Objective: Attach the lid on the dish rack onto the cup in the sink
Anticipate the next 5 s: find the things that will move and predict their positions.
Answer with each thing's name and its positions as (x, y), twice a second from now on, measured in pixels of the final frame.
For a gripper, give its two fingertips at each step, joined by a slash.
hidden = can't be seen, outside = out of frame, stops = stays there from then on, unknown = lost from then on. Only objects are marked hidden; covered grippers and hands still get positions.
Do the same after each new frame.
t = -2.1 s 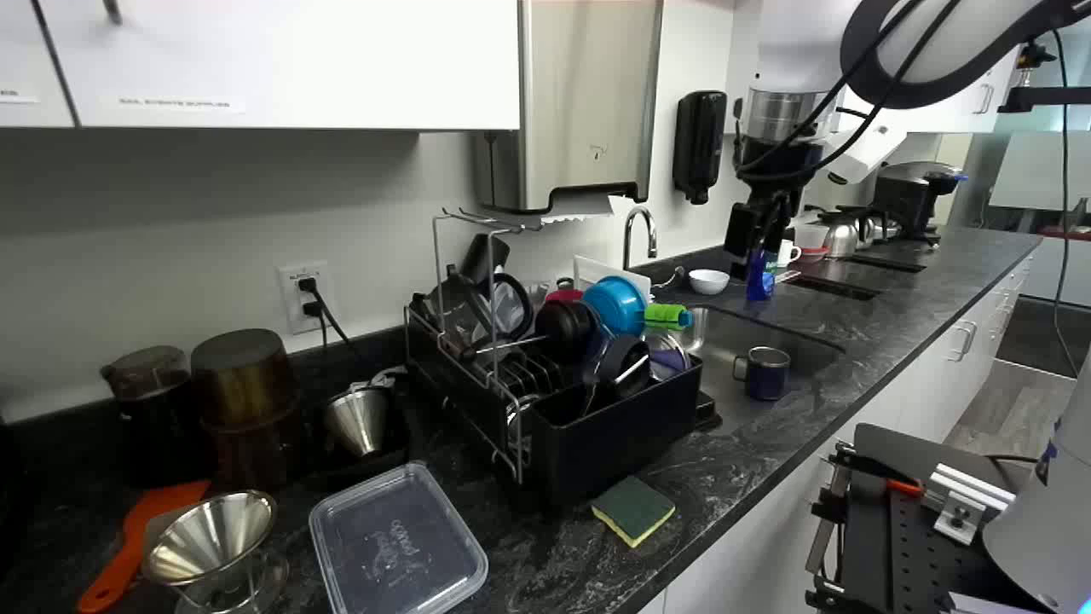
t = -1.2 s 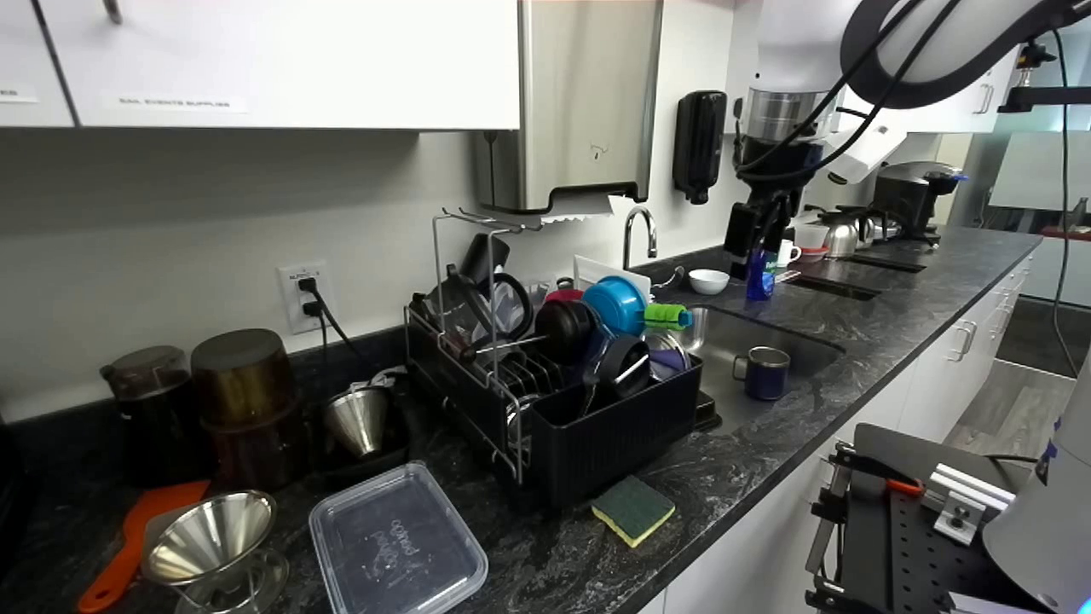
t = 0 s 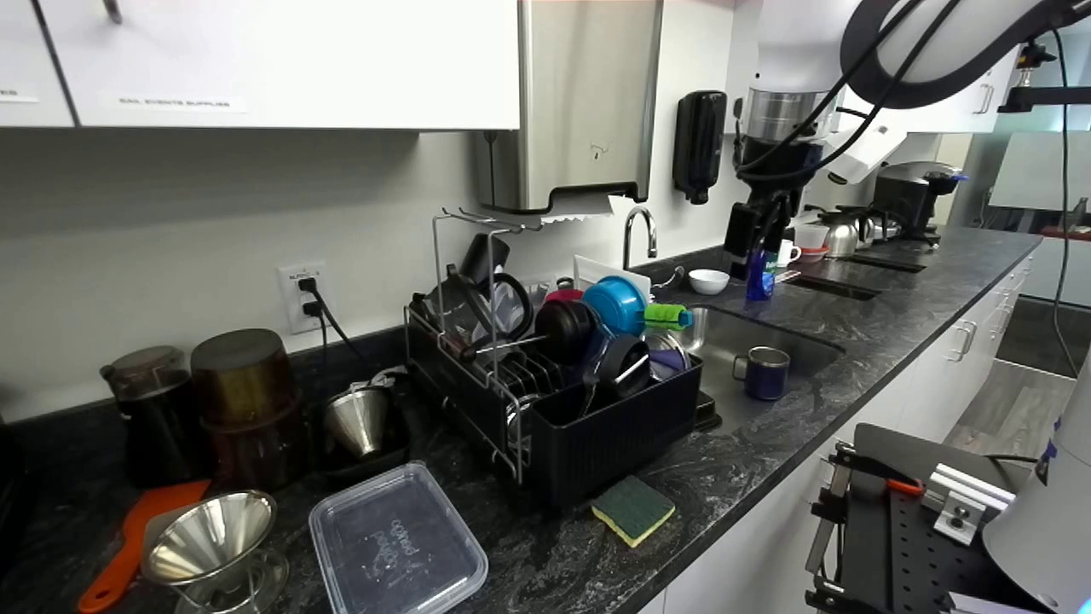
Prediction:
gripper: (766, 249)/(738, 275) (766, 249)/(738, 275) (766, 249)/(738, 275) (758, 241)/(732, 266) (711, 258)/(689, 283) (652, 289)/(630, 315) (619, 304)/(595, 329) (597, 324)/(575, 349) (574, 330)/(551, 354) (562, 335)/(537, 359) (556, 341)/(530, 365)

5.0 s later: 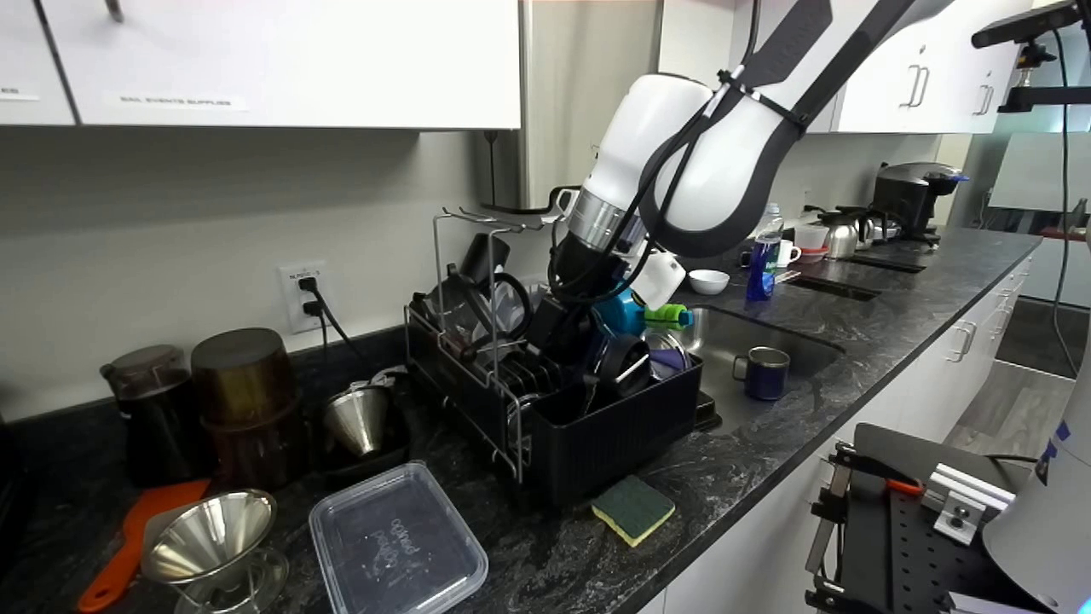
gripper: (556, 341)/(530, 365) (552, 348)/(525, 373) (552, 355)/(527, 381) (559, 374)/(535, 404) (559, 376)/(535, 407) (555, 375)/(530, 407) (536, 377)/(519, 399) (538, 382)/(520, 407) (543, 389)/(527, 410) (536, 397)/(534, 400) (536, 396)/(534, 400)

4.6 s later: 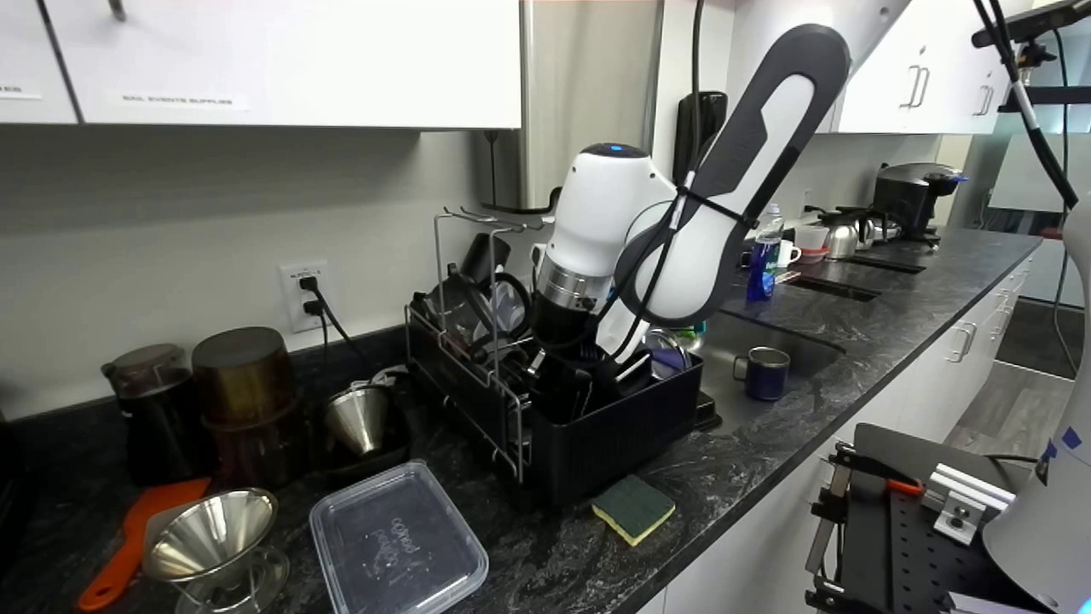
clear round lid: (534, 416) (535, 411) (540, 387) (542, 372) (540, 365) (542, 351) (553, 333) (570, 309) (599, 277) (641, 250) (684, 223)
gripper: (536, 397)/(534, 400) (537, 394)/(535, 397) (548, 355)/(546, 358) (550, 348)/(548, 351) (549, 345)/(546, 349) (547, 325)/(544, 328) (559, 312)/(556, 314) (579, 286)/(576, 289) (610, 258)/(606, 260) (650, 228)/(646, 229) (699, 211)/(695, 211)

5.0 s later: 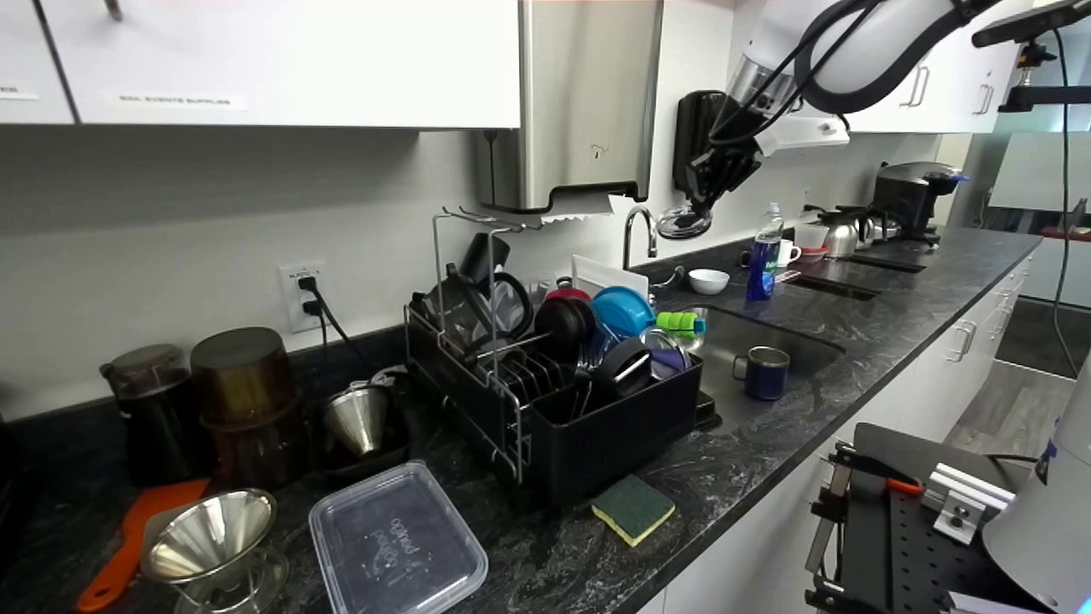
clear round lid: (684, 223) (710, 230) (737, 237) (756, 245) (745, 261) (749, 277) (762, 288) (775, 300) (770, 308) (766, 316) (766, 325)
gripper: (699, 211)/(695, 211) (750, 210)/(746, 211) (783, 226)/(778, 225) (781, 241)/(776, 240) (767, 260)/(763, 258) (769, 280)/(765, 278) (780, 298)/(776, 296) (799, 304)/(795, 303) (794, 310)/(790, 309) (785, 319)/(782, 317) (787, 330)/(783, 329)

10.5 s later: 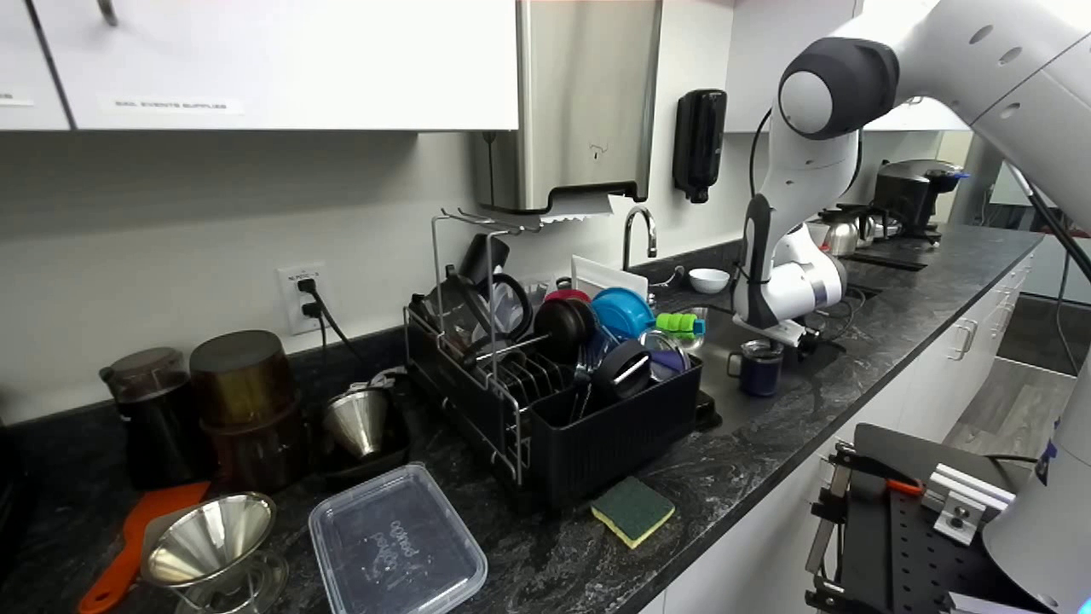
gripper: (800, 358)/(776, 349) (802, 356)/(765, 342) (799, 342)/(762, 329) (785, 330)/(750, 320) (768, 323)/(753, 319) (768, 325)/(768, 325) (775, 335)/(775, 335) (776, 340)/(775, 340) stops

